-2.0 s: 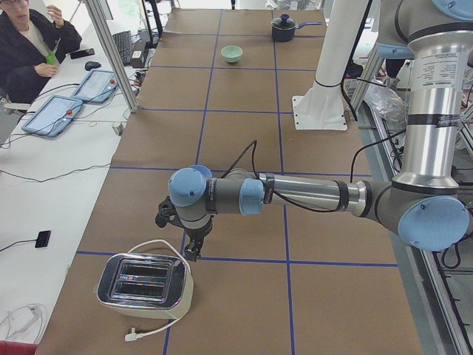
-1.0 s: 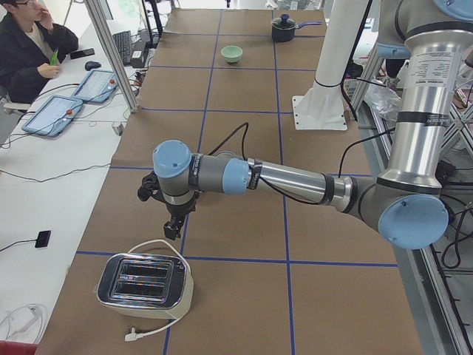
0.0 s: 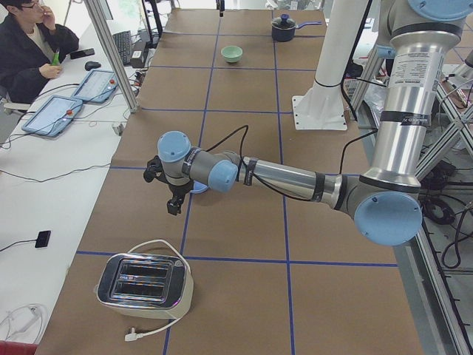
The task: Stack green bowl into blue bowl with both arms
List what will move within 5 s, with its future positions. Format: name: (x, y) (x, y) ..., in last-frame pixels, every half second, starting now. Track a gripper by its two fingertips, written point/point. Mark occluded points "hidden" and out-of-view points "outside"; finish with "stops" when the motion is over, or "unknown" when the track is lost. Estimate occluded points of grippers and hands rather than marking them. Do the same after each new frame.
blue bowl: (197, 179) (197, 179) (197, 179) hidden hidden (214, 108) (218, 107) (226, 105) (232, 104) stops
left gripper: (171, 214)/(177, 212) (177, 207)/(181, 204) (182, 199)/(186, 197) (184, 186)/(188, 184) (186, 172)/(188, 170) (205, 134)/(207, 132) (218, 117)/(219, 114) (226, 115)/(227, 113) (227, 115)/(228, 113) (209, 121)/(210, 118) (188, 176)/(192, 175)
right gripper: (221, 17)/(222, 15) (221, 19)/(222, 17) (220, 20)/(222, 19) (220, 21)/(222, 19) (220, 21)/(222, 19) (220, 21)/(222, 19) (220, 21)/(222, 19) (220, 21)/(222, 19) (220, 21)/(222, 19) (220, 21)/(222, 19) (223, 28)/(224, 26)

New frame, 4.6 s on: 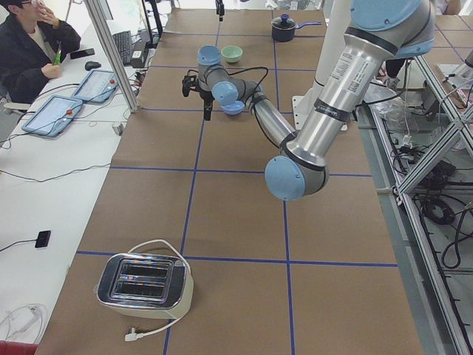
green bowl: (231, 54) (231, 54) (231, 54) (232, 55) (233, 55) (230, 58) (225, 62) (221, 69) (228, 86) (232, 97) (232, 100)
left gripper: (207, 121)/(208, 119) (185, 185)/(190, 185) (170, 234)/(177, 235) (172, 247)/(179, 248) (173, 261)/(181, 262) (177, 269)/(184, 270) (182, 271)/(189, 271) (187, 273)/(194, 271) stops
right gripper: (220, 21)/(222, 19) (224, 29)/(225, 27) (226, 36)/(227, 34) (227, 41)/(228, 39) (229, 47)/(229, 44) (228, 52)/(228, 49) (224, 56)/(225, 54) (222, 63)/(223, 61) (229, 79)/(230, 77) (233, 89)/(234, 87) (233, 92)/(234, 89)

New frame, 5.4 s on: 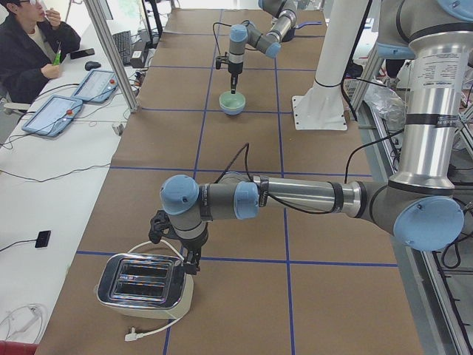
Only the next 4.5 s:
left gripper: (188, 274)/(194, 272) (188, 274)/(194, 272) (189, 273)/(195, 271) (191, 272)/(196, 269) (192, 267)/(195, 264) (193, 263)/(195, 259) (195, 264)/(197, 260) (197, 267)/(199, 262) stops
right gripper: (233, 94)/(234, 92) (233, 95)/(234, 92) (220, 78)/(221, 75) (209, 57)/(209, 54) (217, 34)/(217, 31) (225, 11)/(225, 8) (230, 6)/(230, 4) (234, 4)/(234, 2) stops

